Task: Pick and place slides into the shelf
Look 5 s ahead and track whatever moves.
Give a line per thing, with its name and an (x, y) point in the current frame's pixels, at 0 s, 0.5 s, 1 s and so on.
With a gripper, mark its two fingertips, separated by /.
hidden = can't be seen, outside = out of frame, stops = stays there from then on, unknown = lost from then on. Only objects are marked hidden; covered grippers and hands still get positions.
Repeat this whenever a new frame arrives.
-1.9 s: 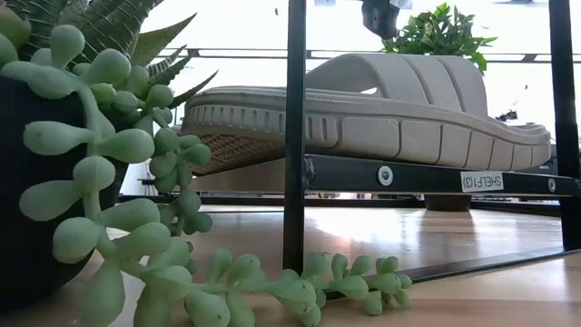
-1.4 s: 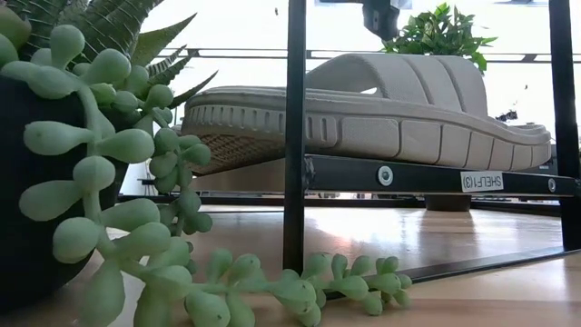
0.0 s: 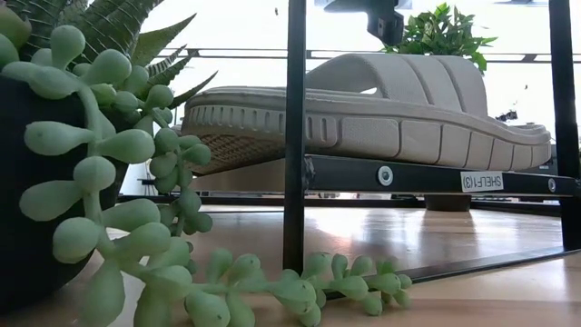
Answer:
black slide sandal: hidden hidden hidden hidden (198, 35) (218, 59) (244, 84) hidden hidden hidden hidden
left gripper: outside outside outside outside outside (184, 32)/(180, 41) (206, 45)/(202, 54) (229, 75)/(224, 83) (229, 98)/(224, 106) (223, 106)/(219, 114) (229, 109)/(224, 117)

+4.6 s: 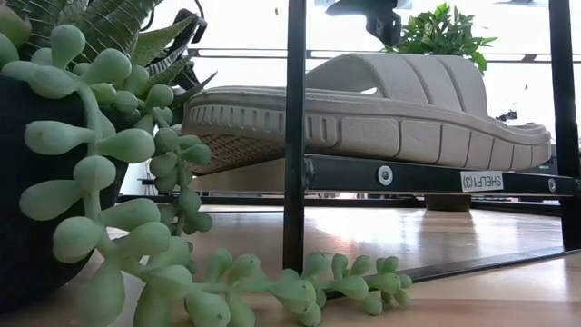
beige slide sandal: (367, 118) (368, 119) (381, 117) stops
black metal shelf: (381, 160) (379, 161) (391, 161) stops
left gripper: (222, 107)/(218, 115) (231, 109)/(226, 117) (237, 111)/(232, 119) (239, 109)/(233, 123) (240, 102)/(228, 130) (234, 100)/(220, 132) (216, 104)/(201, 134) (184, 112)/(170, 137) (159, 116)/(147, 140) (150, 120)/(139, 144) (150, 129)/(136, 149)
right gripper: (326, 14)/(326, 0) (326, 15)/(326, 0) (325, 15)/(325, 0) (325, 15)/(325, 0) (325, 15)/(325, 0) (326, 16)/(326, 0) (327, 17)/(326, 0) (329, 30)/(324, 7) (327, 39)/(323, 16) (326, 59)/(316, 42) (295, 114)/(283, 102)

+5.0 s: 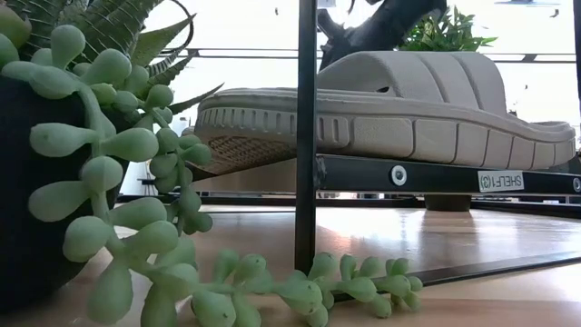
left gripper: (150, 129)/(136, 149) (176, 159)/(145, 165) (202, 173)/(172, 176) (202, 175)/(174, 179) stops
right gripper: (295, 114)/(283, 102) (292, 118)/(281, 106) (292, 123)/(281, 111) (288, 125)/(278, 113) (277, 125)/(268, 114) stops

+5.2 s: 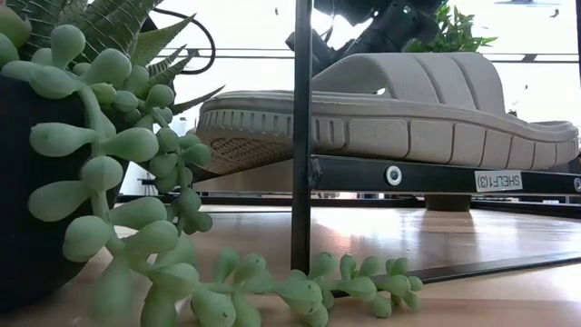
right gripper: (274, 125)/(265, 114) (275, 124)/(266, 112) (288, 126)/(278, 115) (300, 129)/(290, 119) (313, 132)/(301, 123) (349, 122)/(336, 113) (385, 112)/(371, 103) (412, 108)/(398, 99) (408, 126)/(392, 119) (404, 144)/(386, 138) (395, 146)/(377, 140)

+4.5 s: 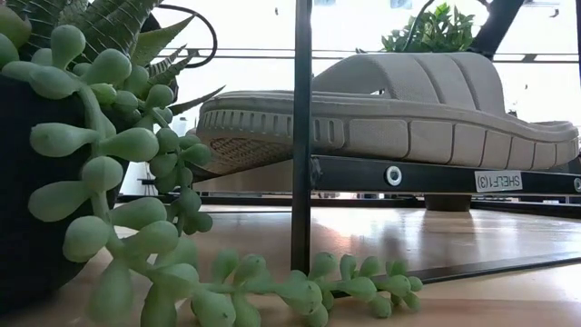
right gripper: (404, 144)/(386, 138) (395, 146)/(377, 140) (386, 148)/(368, 143) (377, 150)/(359, 145) (371, 149)/(353, 145) (362, 145)/(344, 140) (360, 144)/(342, 140) (359, 144)/(340, 139) (355, 135)/(338, 130) (354, 125)/(338, 121) (355, 128)/(339, 124)

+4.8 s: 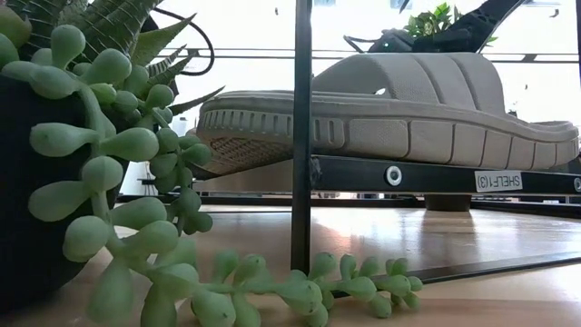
left gripper: (202, 166)/(177, 172) (204, 166)/(180, 172) (207, 166)/(184, 173) (207, 168)/(184, 174) (207, 168)/(184, 174) (207, 167)/(184, 174) (207, 166)/(184, 173) (211, 162)/(188, 168) (212, 162)/(189, 168) (198, 159)/(176, 165) (150, 114)/(132, 127)
right gripper: (354, 125)/(338, 121) (357, 132)/(341, 128) (361, 139)/(344, 135) (363, 141)/(346, 136) (367, 147)/(350, 142) (366, 147)/(350, 142) (364, 146)/(347, 141) (363, 145)/(347, 141) (363, 145)/(347, 141) (361, 142)/(345, 137) (366, 106)/(352, 98)

